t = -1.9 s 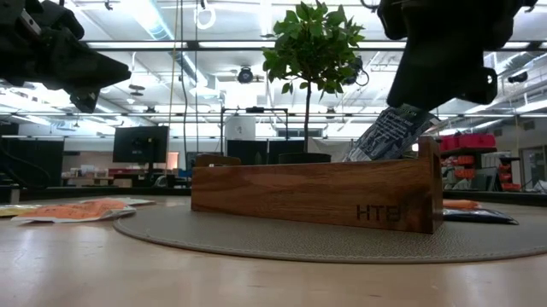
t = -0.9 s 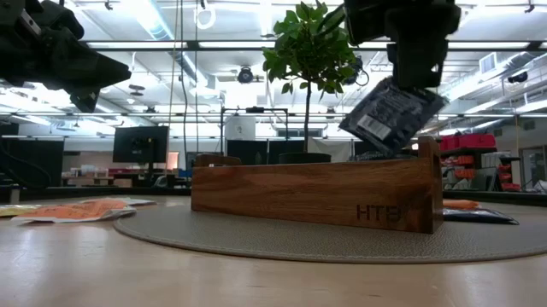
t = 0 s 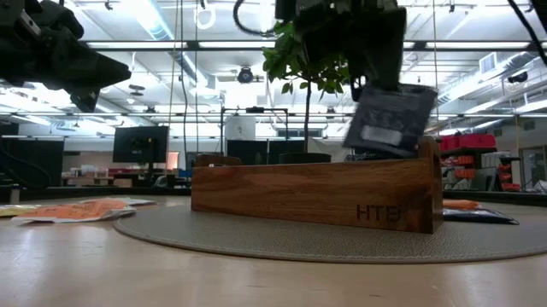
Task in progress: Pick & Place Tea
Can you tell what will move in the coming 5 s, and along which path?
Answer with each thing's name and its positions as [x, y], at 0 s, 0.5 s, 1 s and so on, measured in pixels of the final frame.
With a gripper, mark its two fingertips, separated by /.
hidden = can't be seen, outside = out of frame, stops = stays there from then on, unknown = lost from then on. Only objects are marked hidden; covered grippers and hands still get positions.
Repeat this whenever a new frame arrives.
black tea packet: [391, 120] [389, 129] [387, 137] [382, 147] [376, 152] [376, 158] [373, 173] stops
robot's left gripper: [129, 78]/[126, 74] [129, 78]/[126, 74] [129, 78]/[127, 74] [129, 79]/[126, 74] [129, 79]/[126, 74] [129, 79]/[126, 74] [129, 79]/[126, 74] [129, 79]/[126, 74] [129, 79]/[126, 74] [129, 79]/[126, 74] [129, 58]/[126, 53]
robot's right gripper: [397, 89]/[397, 89] [397, 102]/[397, 102] [384, 119]/[384, 119] [377, 119]/[377, 119] [386, 125]/[386, 125] [376, 120]/[378, 126] [334, 106]/[335, 112] [322, 56]/[323, 65] [359, 32]/[358, 43] [405, 3]/[397, 17] [435, 32]/[426, 43]

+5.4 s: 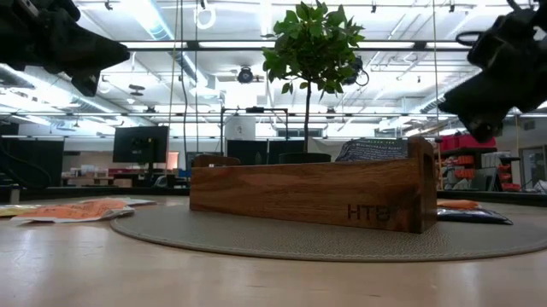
black tea packet: [373, 173] [373, 173] [373, 173] [373, 173] [373, 173] [368, 173] [359, 173] [357, 173] [354, 173] [339, 173] [340, 173]
black tea packet: [469, 216] [469, 216] [469, 216] [469, 216] [469, 216] [465, 216] [457, 217] [446, 217] [430, 216] [418, 216] [420, 216]
wooden tea box: [314, 189] [314, 189] [314, 189] [314, 189] [314, 189] [310, 189] [303, 189] [303, 189] [300, 189] [288, 189] [291, 189]
round grey placemat: [334, 231] [334, 231] [334, 231] [334, 231] [334, 231] [328, 231] [318, 232] [317, 232] [313, 232] [295, 232] [300, 233]
robot's right gripper: [445, 98]/[439, 107] [444, 97]/[439, 107] [464, 139]/[461, 160] [461, 146]/[460, 171] [470, 191]/[470, 207] [467, 215]/[462, 221] [467, 221]/[466, 222] [449, 189]/[449, 189] [448, 190]/[439, 196] [446, 233]/[439, 230] [448, 231]/[448, 231]

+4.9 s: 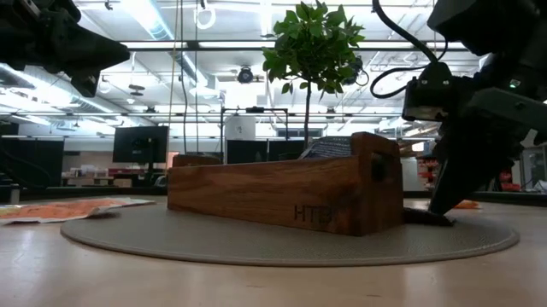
black tea packet: [331, 173] [377, 174] [387, 175] [387, 175] [385, 175] [382, 175] [385, 175] [396, 175] stops
black tea packet: [415, 217] [438, 214] [437, 214] [437, 214] [435, 214] [434, 213] [437, 209] [437, 200] [433, 175] [409, 139] [373, 115]
wooden tea box: [285, 189] [313, 189] [320, 189] [320, 189] [318, 189] [317, 189] [318, 189] [329, 189] stops
round grey placemat: [291, 234] [337, 230] [348, 229] [348, 229] [346, 229] [343, 229] [345, 229] [357, 228] stops
robot's left gripper: [129, 56]/[126, 50] [129, 56]/[126, 50] [129, 56]/[127, 51] [130, 57]/[128, 52] [130, 57]/[128, 52] [130, 58]/[128, 53] [130, 58]/[128, 53] [130, 58]/[128, 53] [130, 58]/[128, 53] [132, 54]/[131, 47] [140, 62]/[138, 47]
robot's right gripper: [448, 232]/[447, 232] [448, 213]/[448, 213] [443, 188]/[443, 188] [463, 200]/[449, 197] [459, 208]/[446, 200] [465, 225]/[454, 218] [464, 224]/[463, 224] [458, 207]/[458, 207] [450, 176]/[450, 176] [426, 144]/[426, 144] [386, 116]/[386, 116]

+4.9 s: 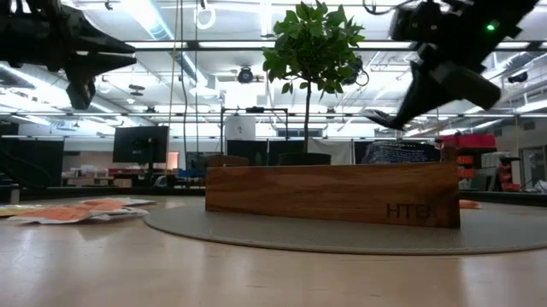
black tea packet: [381, 119] [342, 98] [318, 82] [303, 71] [301, 70] [302, 71] [301, 74] [301, 78] [300, 83] [305, 55] [306, 57]
robot's left gripper: [137, 61]/[135, 51] [161, 72]/[159, 42] [184, 79]/[184, 47] [236, 72]/[240, 39] [276, 77]/[282, 43] [291, 79]/[295, 54] [290, 79]/[290, 78] [286, 88]/[286, 88] [290, 69]/[290, 69] [294, 47]/[294, 47] [294, 47]/[294, 47]
robot's right gripper: [396, 121]/[396, 121] [353, 100]/[353, 100] [327, 82]/[327, 82] [317, 79]/[317, 79] [314, 76]/[314, 76] [314, 77]/[314, 77] [319, 81]/[318, 79] [340, 45]/[335, 46] [330, 34]/[325, 47] [323, 30]/[319, 44] [320, 38]/[319, 42]

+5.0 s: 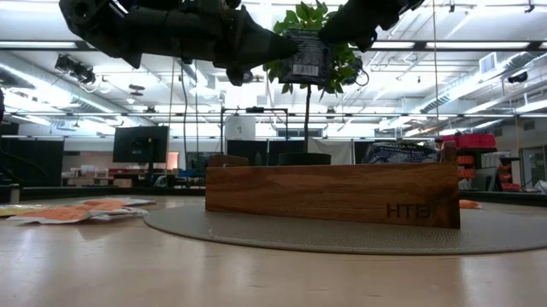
black tea packet: [306, 57] [311, 59] [338, 68] [363, 67] [386, 74] [398, 103] [403, 128] [407, 169] stops
robot's left gripper: [294, 47]/[294, 47] [294, 48]/[294, 47] [279, 45]/[280, 34] [211, 35]/[207, 22] [191, 30]/[185, 17] [191, 37]/[186, 24] stops
robot's right gripper: [320, 38]/[319, 42] [321, 41]/[321, 41] [354, 47]/[354, 47] [383, 33]/[383, 33] [398, 50]/[398, 50] [409, 80]/[409, 80] [419, 105]/[419, 105] [424, 147]/[424, 147] [422, 140]/[422, 146] [412, 87]/[412, 96] [431, 123]/[439, 126]

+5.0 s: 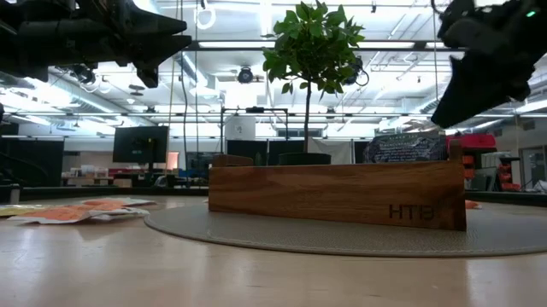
robot's right gripper: [431, 123]/[439, 126] [430, 149]/[445, 147] [406, 153]/[419, 154] [407, 161]/[420, 169] [443, 176]/[462, 185] [451, 184]/[471, 190] [454, 197]/[472, 200] [455, 205]/[469, 207] [459, 204]/[460, 204] [437, 180]/[437, 180] [409, 130]/[409, 130]

